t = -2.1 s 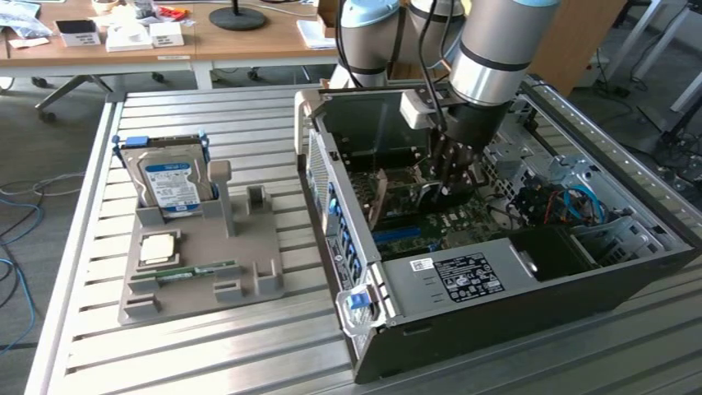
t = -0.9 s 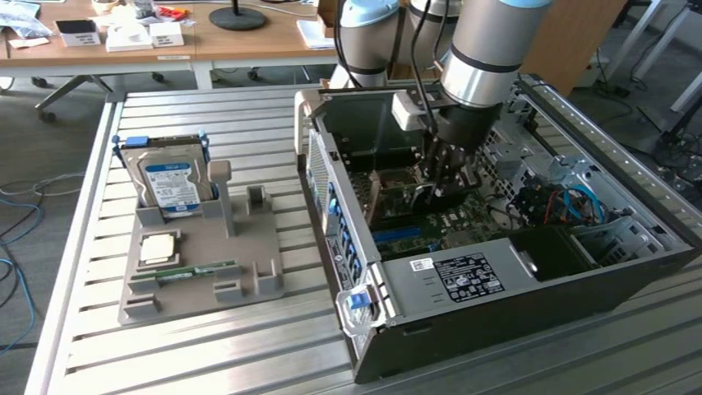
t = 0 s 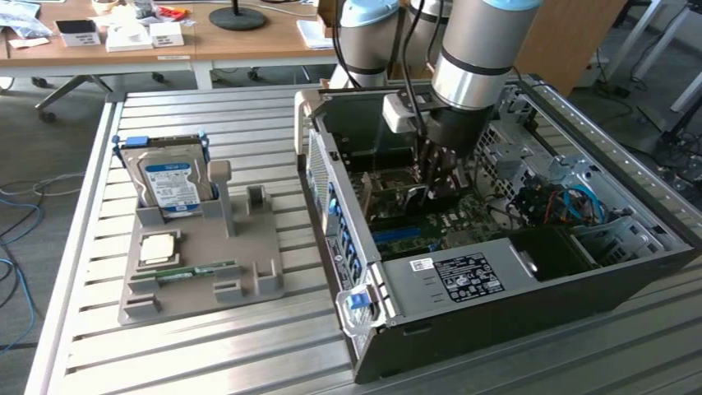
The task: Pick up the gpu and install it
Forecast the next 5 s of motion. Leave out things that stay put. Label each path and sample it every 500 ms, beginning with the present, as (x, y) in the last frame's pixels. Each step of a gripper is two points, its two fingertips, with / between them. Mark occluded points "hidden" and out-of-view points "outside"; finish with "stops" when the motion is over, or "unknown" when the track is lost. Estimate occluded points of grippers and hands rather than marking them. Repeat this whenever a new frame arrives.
gripper: (422, 195)/(427, 204) (422, 195)/(427, 204) (422, 196)/(427, 205) (421, 199)/(425, 207) (419, 201)/(424, 210) (419, 203)/(423, 211) (418, 203)/(422, 212) (417, 204)/(421, 213) (415, 205)/(419, 214) stops

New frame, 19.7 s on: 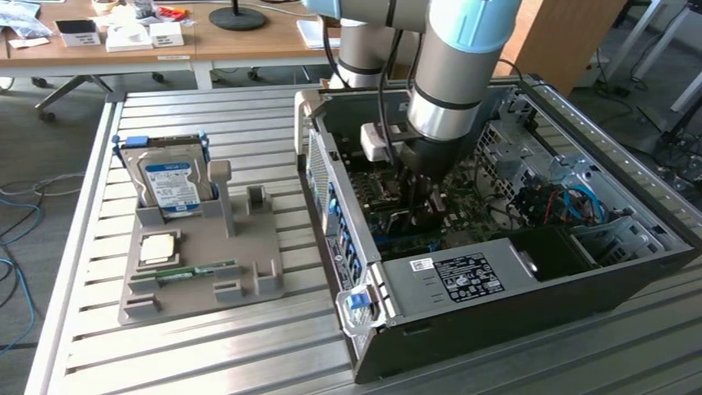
gripper: (403, 211)/(411, 229) (404, 208)/(412, 226) (404, 207)/(412, 226) (405, 206)/(413, 225) (406, 202)/(414, 221) (407, 197)/(416, 216) (410, 189)/(419, 208) (412, 182)/(422, 201) (415, 173)/(424, 192) (417, 166)/(427, 185) (419, 158)/(430, 177)

